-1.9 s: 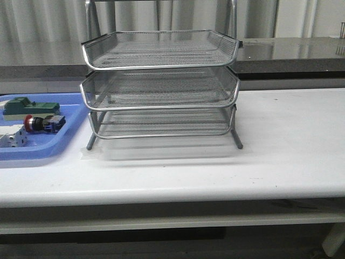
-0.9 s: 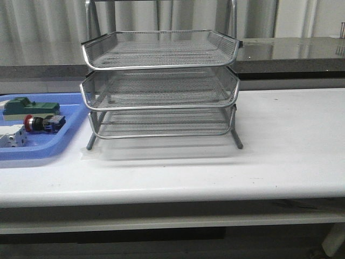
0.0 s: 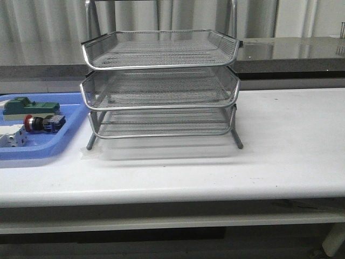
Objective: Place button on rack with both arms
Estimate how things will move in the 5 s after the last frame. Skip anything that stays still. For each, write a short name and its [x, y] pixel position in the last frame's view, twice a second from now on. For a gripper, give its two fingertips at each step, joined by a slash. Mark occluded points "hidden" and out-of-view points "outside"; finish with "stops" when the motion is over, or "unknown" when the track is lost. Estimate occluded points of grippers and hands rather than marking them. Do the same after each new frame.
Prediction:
silver wire mesh tray: [160, 89] [160, 89] [160, 89] [160, 89] [160, 89] [160, 88] [159, 88] [159, 93] [158, 103] [158, 105] [158, 108]
robot's right gripper: outside outside outside [296, 53]/[325, 81] [233, 76]/[254, 98] [215, 90]/[231, 107] [221, 97]/[225, 101] [222, 114]/[225, 118] [235, 134]/[240, 139] [237, 138]/[253, 154] [240, 102]/[265, 124]

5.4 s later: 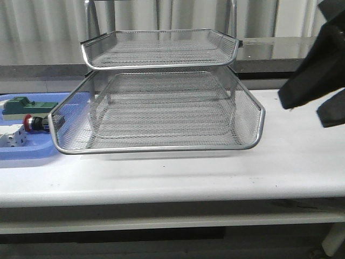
robot's left gripper: outside outside outside outside outside outside outside outside outside outside outside/[11, 58]
robot's right gripper: [287, 102]/[320, 121] outside outside outside stops

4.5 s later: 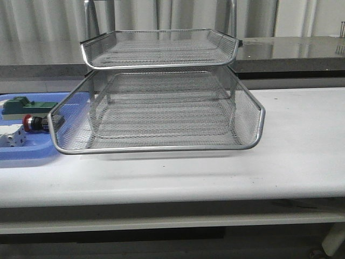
red-capped push button: [45, 124] [45, 124] [45, 124] [44, 123] [43, 123] [42, 123] [38, 102] [34, 68] [31, 30] [74, 37] [117, 45]
robot's left gripper: outside outside/[11, 58] [37, 88]/[48, 98] [50, 105]/[59, 116] [40, 109]/[48, 121] [46, 125]/[53, 136] [47, 127]/[52, 134] [45, 85]/[51, 91] [26, 18]/[34, 23] outside [140, 28]/[146, 34]

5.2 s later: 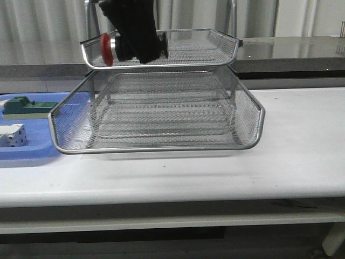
red-capped push button: [134, 47] [144, 100] [149, 115] stops
robot's left gripper: [146, 55]/[151, 62] [153, 102]/[159, 110] [152, 98]/[162, 112] [156, 101]/[167, 113] [151, 36]/[167, 43] outside outside outside outside outside outside

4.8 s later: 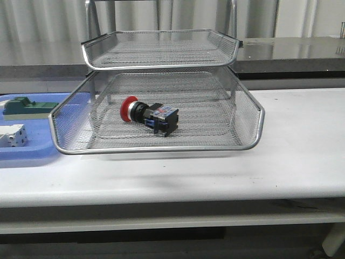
red-capped push button: [149, 115] [149, 115] [149, 115] [149, 115] [149, 115] [151, 111] [154, 99] [157, 85] stops
silver wire mesh tray: [157, 110] [157, 110] [157, 110] [157, 110] [157, 110] [158, 107] [160, 98] [160, 87] stops
robot's right gripper: outside outside outside [236, 168]/[236, 168] [157, 195]/[157, 195] [152, 174]/[152, 174] [175, 143]/[175, 143] [195, 119]/[195, 119] [196, 111]/[196, 111] [213, 84]/[213, 84] [332, 40]/[332, 40]

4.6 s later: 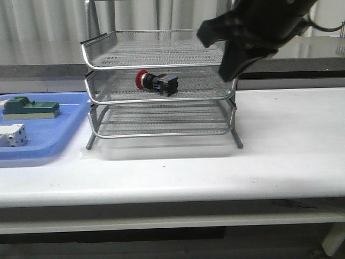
robot's right gripper: [227, 74]/[227, 74] outside outside outside outside outside outside outside stops

